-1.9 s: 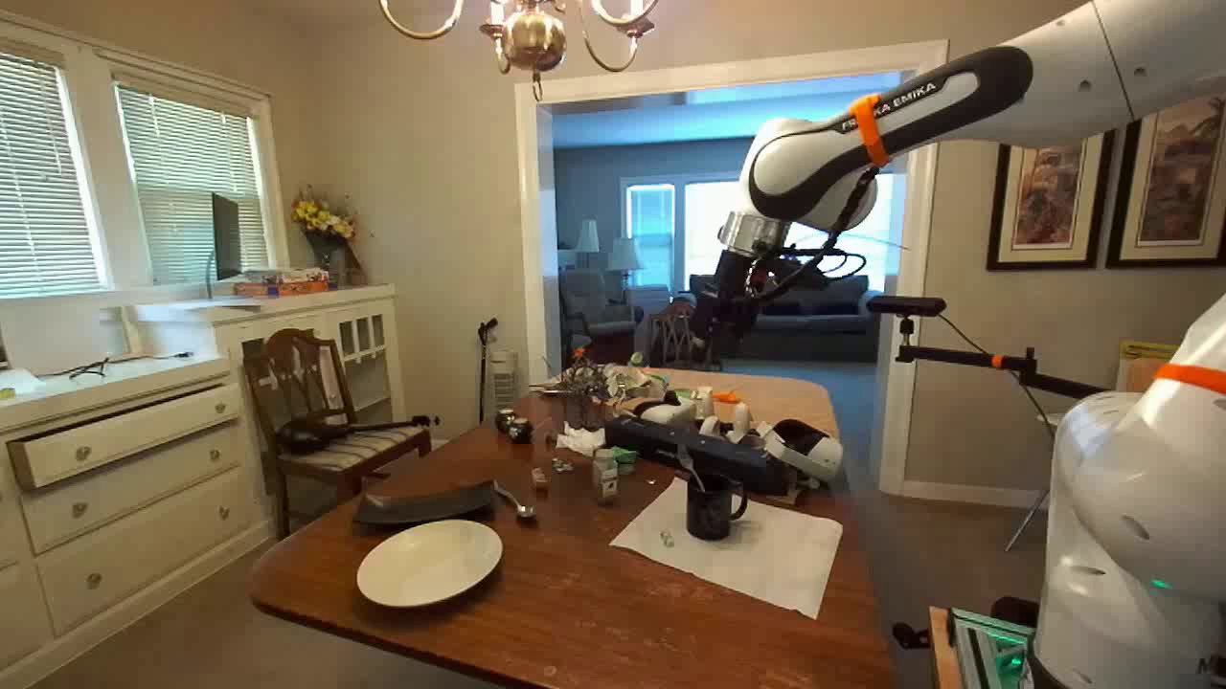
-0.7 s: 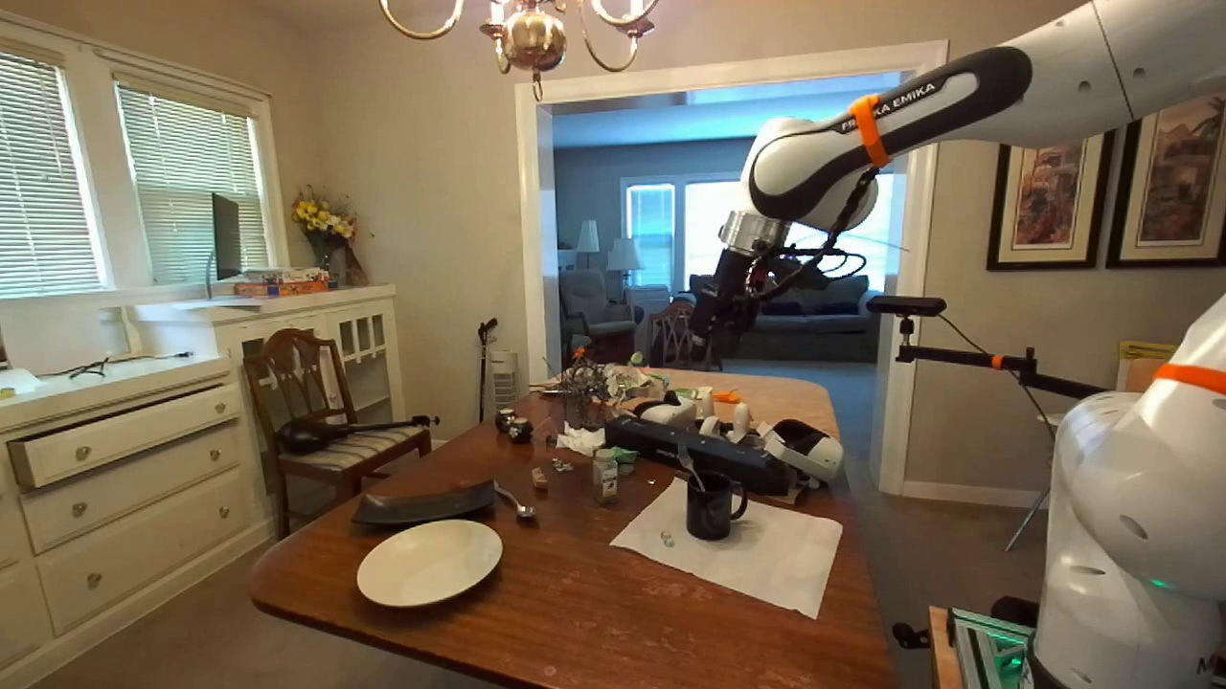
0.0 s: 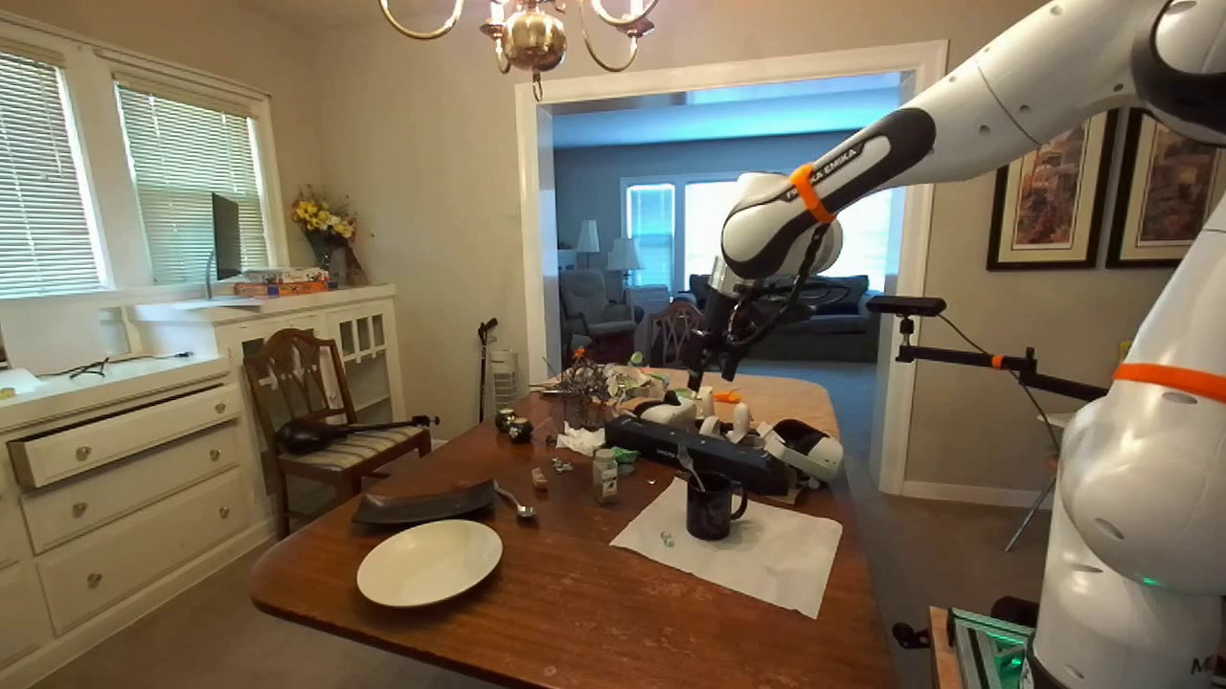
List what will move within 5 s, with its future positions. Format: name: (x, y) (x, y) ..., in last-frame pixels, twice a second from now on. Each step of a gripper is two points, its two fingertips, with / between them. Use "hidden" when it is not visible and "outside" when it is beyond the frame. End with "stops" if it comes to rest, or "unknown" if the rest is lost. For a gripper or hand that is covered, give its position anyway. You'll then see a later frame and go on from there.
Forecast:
gripper: (725, 380)/(695, 389) (737, 404)/(704, 416) (737, 418)/(702, 433) (731, 419)/(696, 434) (720, 435)/(686, 452) (713, 449)/(680, 467) (707, 454)/(675, 472) (696, 465)/(682, 473) (696, 463)/(686, 468) (704, 437)/(693, 442) (702, 391)/(690, 394)

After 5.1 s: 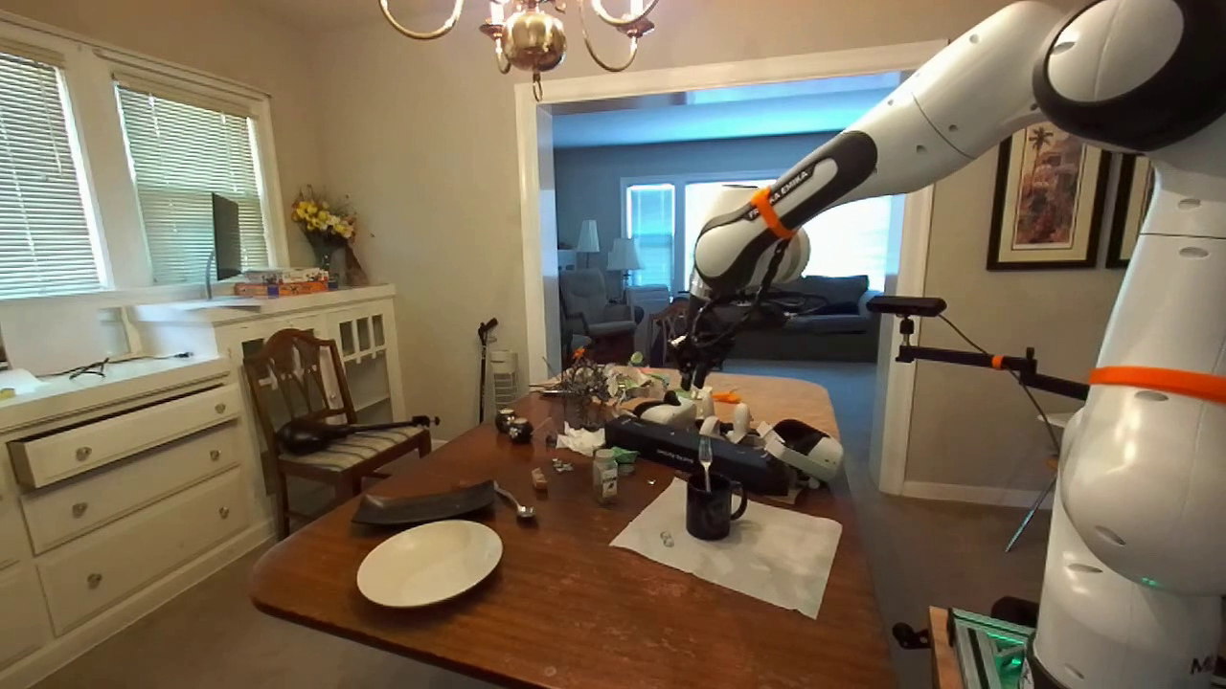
silver fork: (707, 482) (707, 482) (707, 482) (707, 482) (707, 482) (707, 482) (707, 482) (707, 482) (711, 481) (717, 473) (709, 453)
gripper: (697, 387)/(686, 389) (707, 414)/(683, 420) (728, 443)/(690, 454) (755, 411)/(731, 433) (723, 389)/(712, 416) (691, 410)/(689, 438) (699, 426)/(700, 452) (700, 441)/(701, 455) (700, 447)/(700, 450) (714, 437)/(714, 438) (704, 406)/(704, 407)

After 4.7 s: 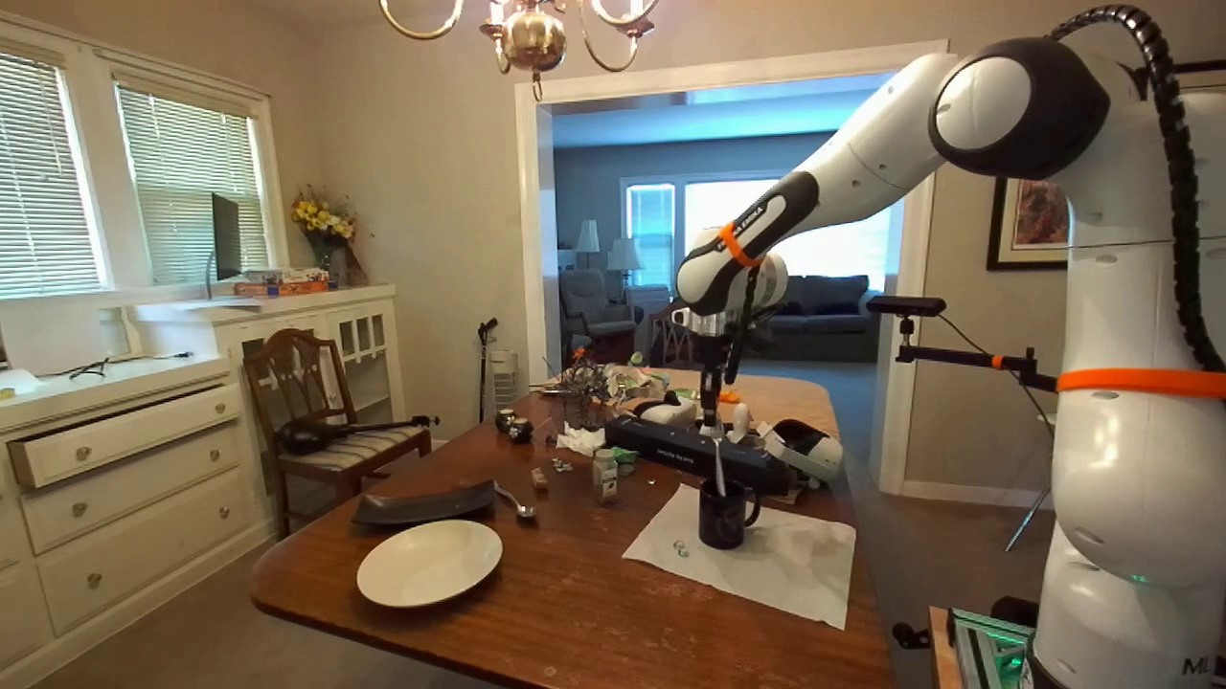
silver fork: (718, 465) (699, 445) (667, 463) (639, 468) (614, 477) (606, 505) (609, 521) (606, 531) stops
gripper: (711, 424)/(710, 425) (698, 396)/(697, 397) (679, 423)/(678, 423) (660, 444)/(659, 444) (634, 449)/(633, 449) (626, 477)/(625, 477) (634, 495)/(630, 493) (668, 488)/(652, 486) (721, 434)/(709, 444) (749, 433)/(755, 456) (747, 432)/(755, 458)

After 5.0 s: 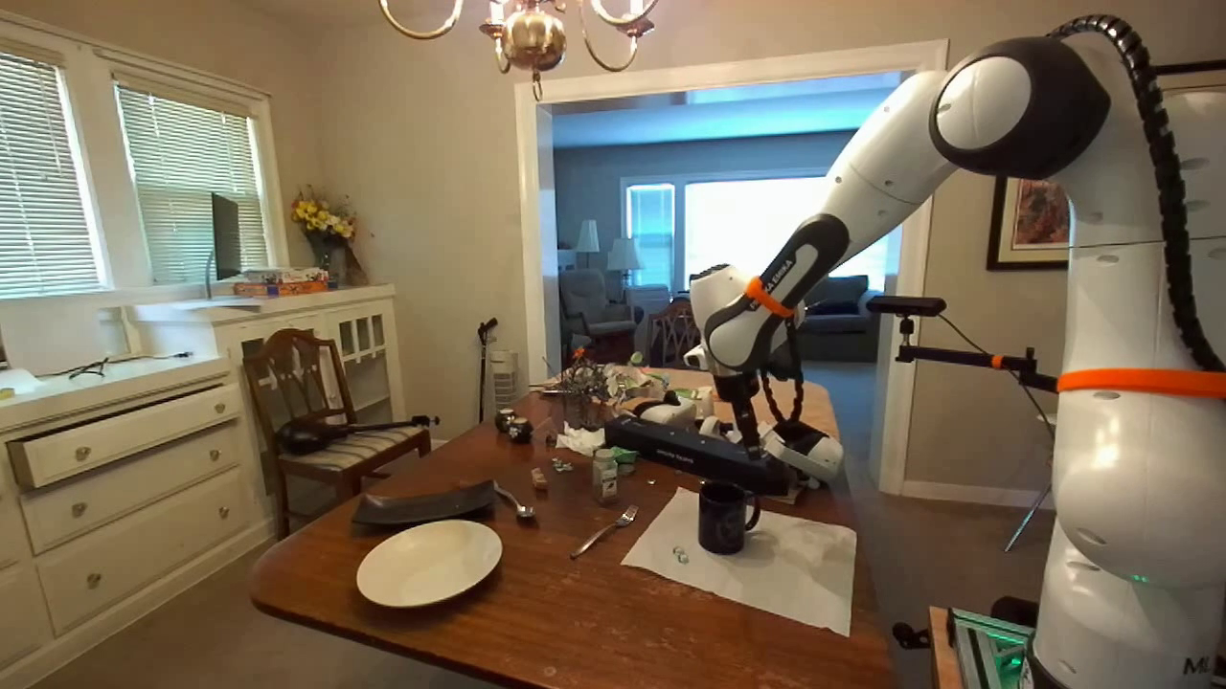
dark blue mug: (724, 517) (724, 517) (724, 517) (724, 517) (724, 517) (724, 516) (722, 511) (718, 499) (703, 483) (665, 454) (638, 433)
gripper: (747, 432)/(755, 458) (745, 445)/(763, 473) (757, 462)/(783, 495) (757, 467)/(779, 501) (742, 480)/(764, 512) (737, 491)/(751, 509) (744, 496)/(750, 502) (744, 490)/(750, 496) (727, 462)/(731, 468) (682, 437)/(685, 444) (664, 419)/(666, 425)

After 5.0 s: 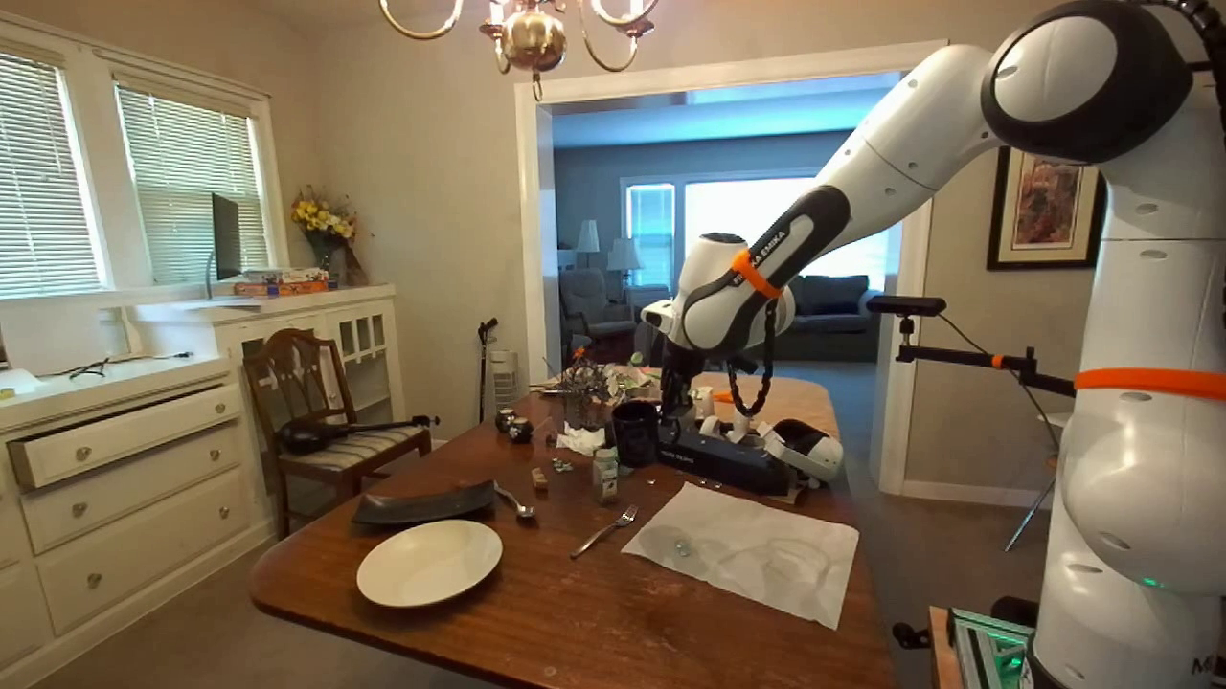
dark blue mug: (638, 433) (623, 425) (567, 390) (540, 409) (512, 427) (486, 445) (484, 456) (481, 467) (477, 472) (467, 483) (464, 495)
gripper: (664, 419)/(666, 425) (649, 409)/(651, 415) (591, 374)/(593, 380) (536, 386)/(539, 392) (534, 390)/(537, 396) (506, 419)/(510, 426) (485, 437)/(490, 444) (489, 433)/(495, 439) (480, 437)/(487, 441) (464, 451)/(472, 455) (461, 463)/(470, 466)

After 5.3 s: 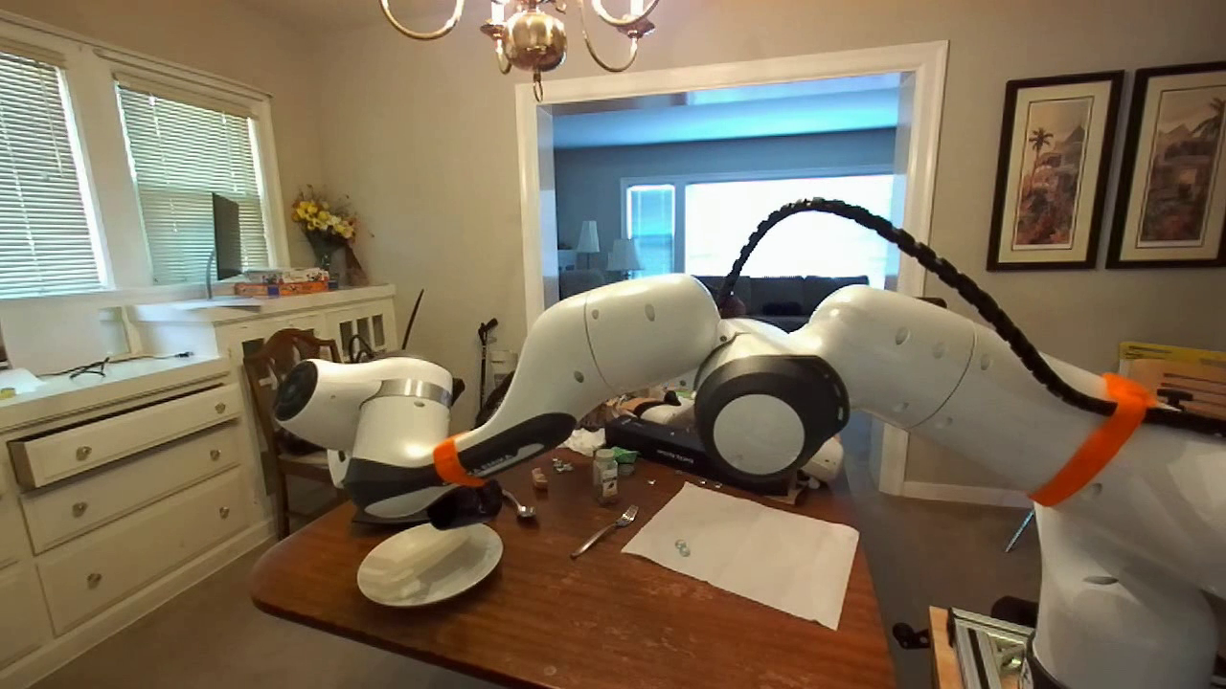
dark blue mug: (464, 500) (460, 506) (461, 515) (460, 515) (461, 521) (470, 522) (474, 522) (477, 522) stops
gripper: (458, 464)/(467, 467) (453, 468)/(462, 470) (456, 482)/(465, 484) (448, 474)/(458, 475) (446, 471)/(456, 470) (448, 482)/(457, 479) (450, 488)/(459, 485) stops

